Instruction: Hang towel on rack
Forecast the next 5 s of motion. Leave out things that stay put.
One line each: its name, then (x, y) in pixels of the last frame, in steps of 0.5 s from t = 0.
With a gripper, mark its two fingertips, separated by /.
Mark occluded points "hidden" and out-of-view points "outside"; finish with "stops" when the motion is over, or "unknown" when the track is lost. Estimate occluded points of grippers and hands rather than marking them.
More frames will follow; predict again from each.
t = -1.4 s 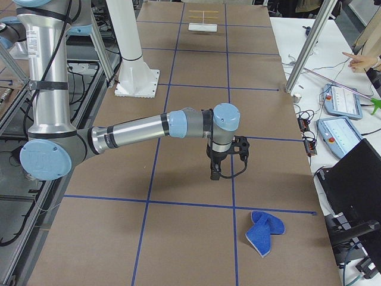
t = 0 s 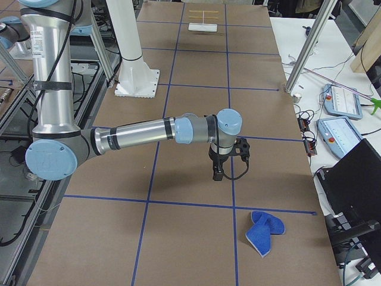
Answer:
blue towel: (264, 231) (264, 231) (264, 231) (264, 231) (264, 231) (264, 231) (264, 231) (264, 231) (263, 231) (268, 224) (262, 187)
robot's right gripper: (213, 159)/(215, 178) (220, 162)/(224, 180) (231, 163)/(238, 181) (249, 181)/(256, 200) (254, 195)/(261, 214) (256, 204)/(264, 221) (258, 206)/(265, 221) (258, 208)/(264, 222) (260, 212)/(264, 220) (267, 214)/(268, 214) (277, 180)/(277, 181)

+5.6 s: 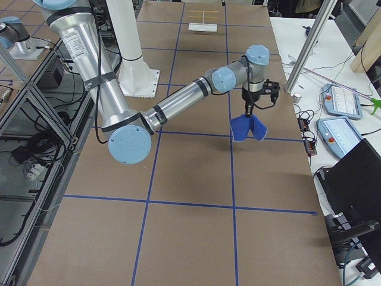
blue towel: (248, 127) (234, 99) (224, 74) (225, 64) (225, 54) (222, 46) (220, 42) (219, 39) (218, 38) (216, 39) (222, 35)
robot's left gripper: (223, 5)/(223, 7) (226, 12)/(229, 12) (223, 18)/(230, 16) (214, 25)/(224, 22) (210, 25)/(222, 22) (209, 25)/(222, 22) (206, 28)/(219, 24) (204, 30)/(215, 27) (209, 29)/(211, 29) (210, 28)/(210, 28) (213, 26)/(213, 26)
robot's right gripper: (248, 117)/(248, 117) (229, 82)/(228, 82) (225, 63)/(224, 63) (227, 51)/(226, 51) (228, 40)/(227, 41) (223, 33)/(223, 33) (221, 27)/(221, 28) (221, 25)/(221, 25) (218, 24)/(218, 24) (217, 25)/(216, 26) (218, 22)/(212, 31)

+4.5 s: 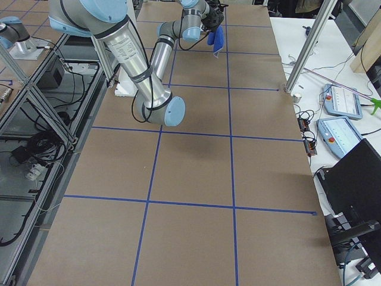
blue towel: (216, 39) (222, 35) (227, 32) (231, 27) (232, 21) (230, 16) (220, 16) (210, 15) stops
robot's left gripper: (210, 28)/(210, 28) (213, 26)/(213, 26) (224, 15)/(224, 15) (232, 12)/(232, 12) (238, 4)/(238, 4) (234, 4)/(234, 4) (223, 4)/(223, 4) (214, 4)/(214, 4) (213, 2)/(213, 2) (212, 1)/(212, 1) (210, 3)/(210, 3)
robot's right gripper: (217, 25)/(216, 26) (218, 22)/(212, 31) (220, 20)/(210, 34) (220, 23)/(211, 38) (220, 26)/(212, 42) (221, 33)/(213, 48) (222, 36)/(214, 52) (222, 53)/(215, 68) (223, 63)/(217, 78) stops

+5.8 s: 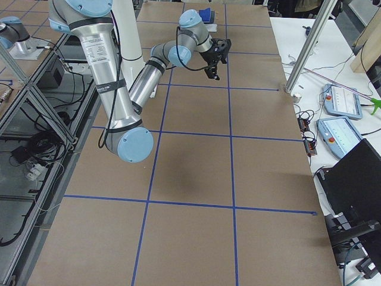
robot's left gripper: (209, 3)/(210, 4) outside/(215, 2) outside/(218, 1) outside/(219, 0) outside/(215, 0) outside/(211, 1) outside/(210, 2) outside stops
robot's right gripper: (225, 65)/(218, 79) (225, 71)/(220, 85) (221, 94)/(220, 107) (220, 125)/(224, 140) (216, 162)/(224, 180) (207, 173)/(214, 192) (201, 178)/(207, 198) (199, 178)/(205, 198) (198, 177)/(204, 197) (199, 175)/(204, 194) (200, 172)/(206, 192)

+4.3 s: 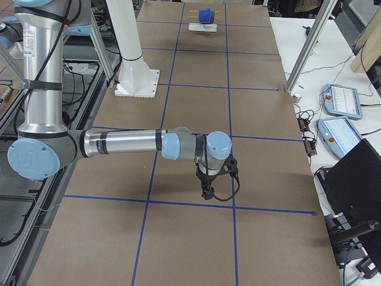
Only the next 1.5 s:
robot's right gripper: (198, 175)/(204, 195) (200, 173)/(206, 193) (201, 171)/(207, 191) (203, 168)/(209, 188)

